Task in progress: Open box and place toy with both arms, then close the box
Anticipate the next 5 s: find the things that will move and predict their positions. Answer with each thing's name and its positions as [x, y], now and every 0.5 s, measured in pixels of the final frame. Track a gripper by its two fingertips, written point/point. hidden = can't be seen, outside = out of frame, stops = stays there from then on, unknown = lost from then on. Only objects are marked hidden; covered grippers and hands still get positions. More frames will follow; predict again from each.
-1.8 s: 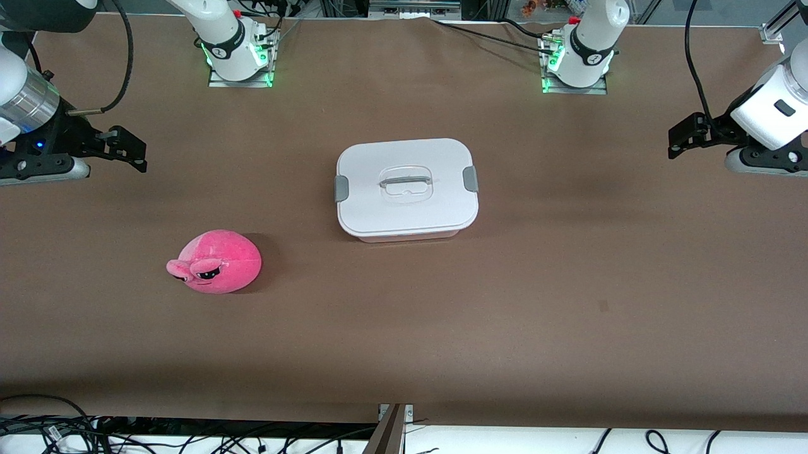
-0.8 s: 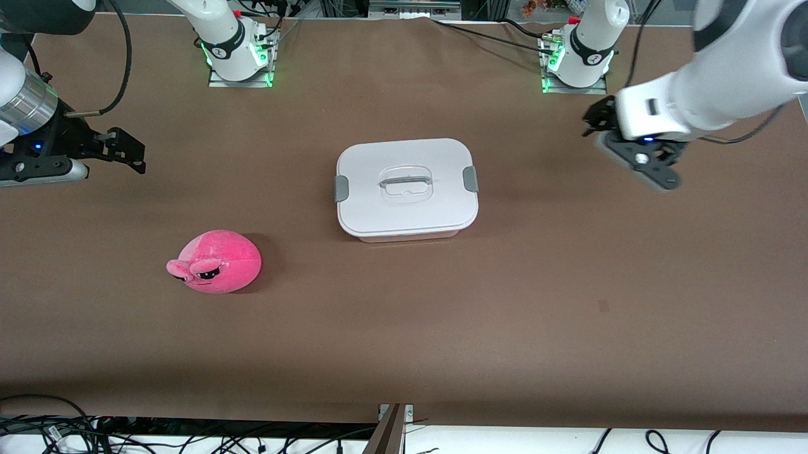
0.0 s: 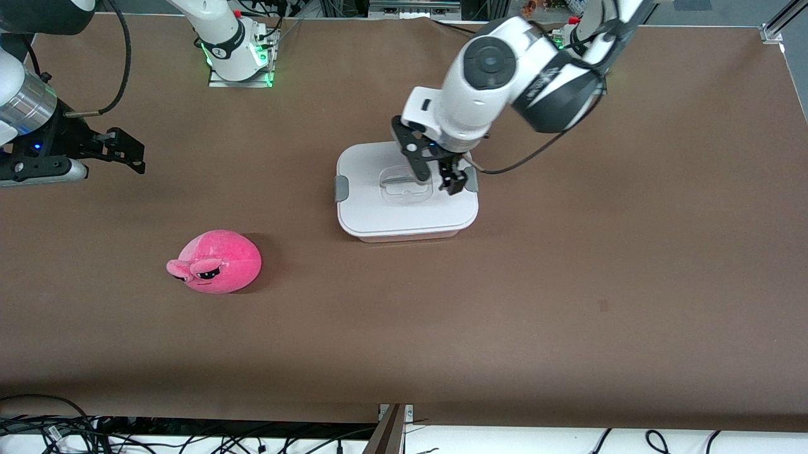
white box lid with grey handle: [407, 187] [407, 187] [407, 187] [418, 179] [440, 166] [500, 166] [619, 185] [665, 190] stops
pink plush toy: [217, 261] [217, 261] [217, 261] [217, 261] [217, 261] [217, 261] [217, 261] [219, 262] [222, 263] [253, 243] [288, 220]
robot's left gripper: [425, 150]/[443, 186] [406, 161]/[417, 195] [407, 168]/[413, 189] [410, 177]/[411, 179] [411, 165]/[412, 168] [495, 152]/[496, 155] [630, 183]/[630, 186] [684, 188]/[684, 191] stops
robot's right gripper: [89, 174]/[140, 170] [91, 165]/[142, 156] [92, 165]/[142, 154] [95, 168]/[145, 157] [91, 168]/[141, 158] [97, 173]/[146, 163] [165, 230]/[203, 221] [190, 251]/[224, 243] [209, 252]/[217, 251] [235, 246]/[238, 245] [271, 208]/[273, 205]

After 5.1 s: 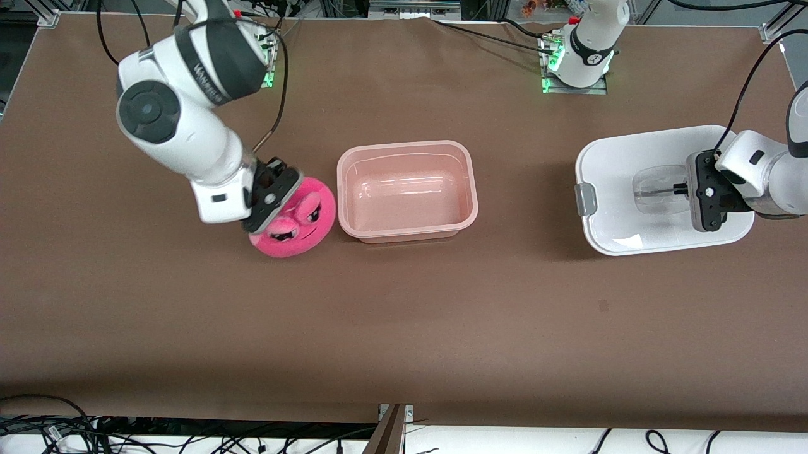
white box lid with grey handle: [665, 190] [664, 190] [664, 190] [663, 190] [663, 188] [660, 187] [635, 186] [555, 179] [459, 178] [425, 183] [413, 187]
pink plush toy: [293, 217] [350, 185] [374, 177] [383, 194] [390, 201] [403, 201] [406, 200] [411, 198] hidden hidden hidden
robot's left gripper: [680, 188]/[680, 191] [679, 188]/[680, 191] [679, 188]/[679, 191] [678, 188]/[678, 191] [677, 185]/[678, 188] [676, 185]/[676, 188] [658, 184]/[658, 187] [565, 172]/[565, 176] [459, 173]/[459, 176] [416, 177]/[417, 179] [416, 184]/[416, 187]
robot's right gripper: [277, 204]/[279, 201] [338, 172]/[339, 169] [372, 158]/[372, 155] [377, 179]/[377, 177] [385, 205]/[385, 189] [416, 215]/[421, 184] [371, 225]/[384, 191] [233, 236]/[268, 199] [112, 196]/[166, 173] [83, 156]/[137, 150] [84, 158]/[135, 153]

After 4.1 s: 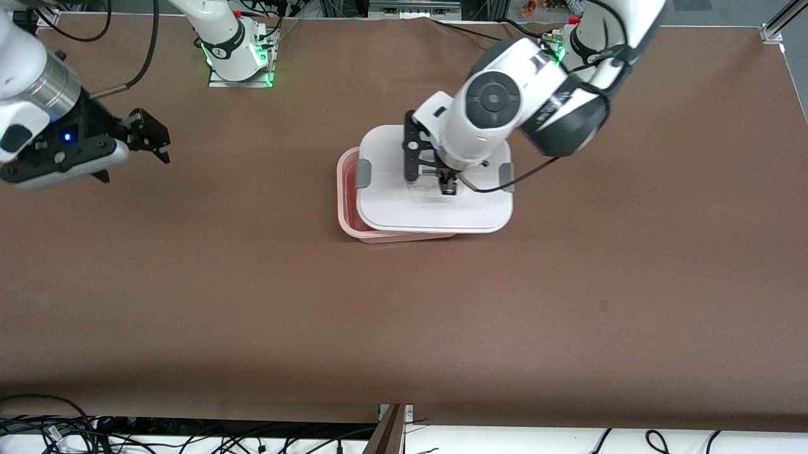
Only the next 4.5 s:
white box lid with grey handle: [434, 179] [422, 184] [410, 188] stops
robot's left gripper: [439, 172]/[439, 175] [417, 180]/[417, 182] [414, 182]/[414, 185] [410, 179]/[411, 182] [411, 180]/[411, 182] [426, 165]/[432, 189] [508, 156]/[540, 190] [624, 171]/[672, 195] [667, 179]/[719, 182] [674, 163]/[724, 162]
robot's right gripper: [109, 175]/[164, 159] [76, 157]/[130, 153] [86, 159]/[135, 154] stops

